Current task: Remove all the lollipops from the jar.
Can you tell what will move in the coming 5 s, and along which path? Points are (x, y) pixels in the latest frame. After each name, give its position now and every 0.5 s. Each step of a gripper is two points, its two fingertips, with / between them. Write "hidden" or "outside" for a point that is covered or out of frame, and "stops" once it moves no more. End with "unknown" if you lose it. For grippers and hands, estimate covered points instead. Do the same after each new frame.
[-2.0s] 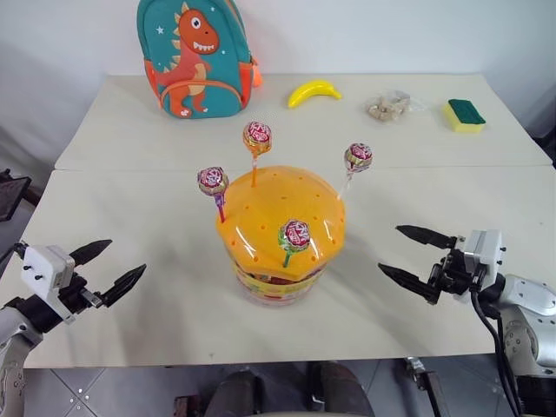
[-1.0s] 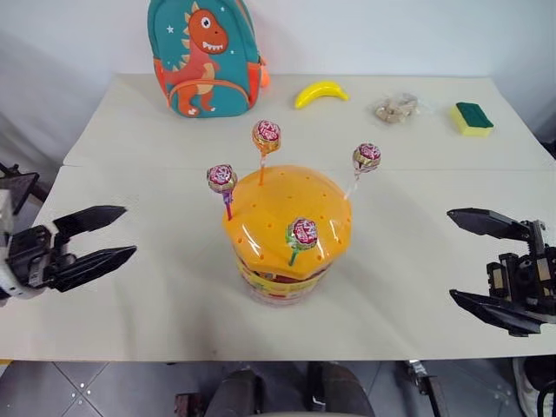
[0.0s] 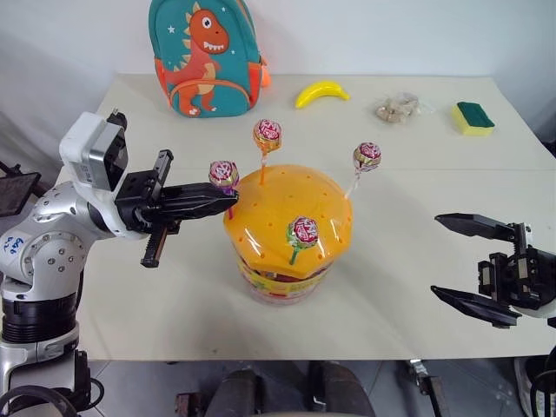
purple lollipop: (226, 184) (102, 193) (75, 286) (78, 264) hidden hidden hidden hidden (83, 262) hidden hidden
orange lollipop: (267, 145) (250, 148) (263, 146) (263, 146) (257, 146) (270, 140) (254, 140) (188, 200) (122, 260) hidden hidden
pink lollipop with white stick: (364, 165) (348, 164) (361, 165) (361, 165) (356, 164) (367, 163) (361, 163) (360, 164) (360, 165) (357, 164) (354, 162)
green lollipop: (301, 237) (287, 241) (299, 240) (299, 240) (295, 239) (306, 236) (306, 237) (305, 238) (303, 239) (298, 242) (293, 245)
left gripper: (236, 192)/(239, 198) (110, 196)/(114, 200) (79, 286)/(82, 287) (39, 250)/(43, 252) (248, 125)/(250, 173) (268, 149)/(267, 171) (258, 162)/(262, 167) (187, 224)/(197, 228) (116, 286)/(133, 288) (122, 246)/(140, 268) (157, 211)/(168, 251)
right gripper: (434, 218)/(430, 287) (422, 212)/(419, 285) (405, 235)/(410, 306) (440, 195)/(432, 263) (459, 188)/(442, 260) (455, 193)/(434, 260) (450, 196)/(432, 261) (431, 206)/(421, 265) (411, 216)/(410, 269) (389, 201)/(387, 236) (350, 185)/(348, 202)

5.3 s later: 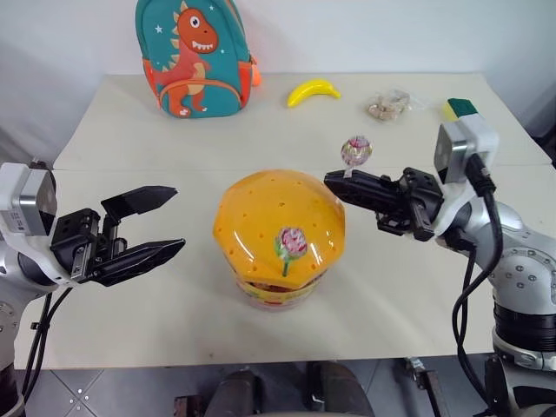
orange lollipop: hidden (113, 262) (114, 262) (117, 257) (114, 258) (111, 259) (111, 259) (114, 258) (118, 258) (123, 256) (108, 258)
pink lollipop with white stick: (353, 162) (449, 202) (461, 261) (465, 270) (461, 269) (457, 267) (457, 267) (458, 267) (459, 267) (465, 270) (457, 264)
green lollipop: (290, 247) (288, 250) (289, 247) (292, 247) (286, 250) (278, 250) (279, 249) (281, 251) (304, 208) (424, 146) (492, 228)
left gripper: (177, 190)/(185, 242) (187, 215)/(186, 271) (182, 222)/(179, 280) (163, 217)/(160, 269) (165, 223)/(159, 277) (170, 229)/(163, 286) (172, 226)/(166, 283) (173, 222)/(168, 277) (175, 210)/(170, 269) (184, 204)/(178, 267) (190, 236)/(183, 298)
right gripper: (326, 175)/(324, 181) (437, 211)/(435, 215) (460, 238)/(447, 257) (394, 202)/(394, 252) (324, 212)/(337, 271) (284, 239)/(288, 274) (290, 238)/(294, 264) (272, 246)/(287, 280) (279, 214)/(290, 237) (406, 154)/(405, 161) (488, 230)/(484, 235)

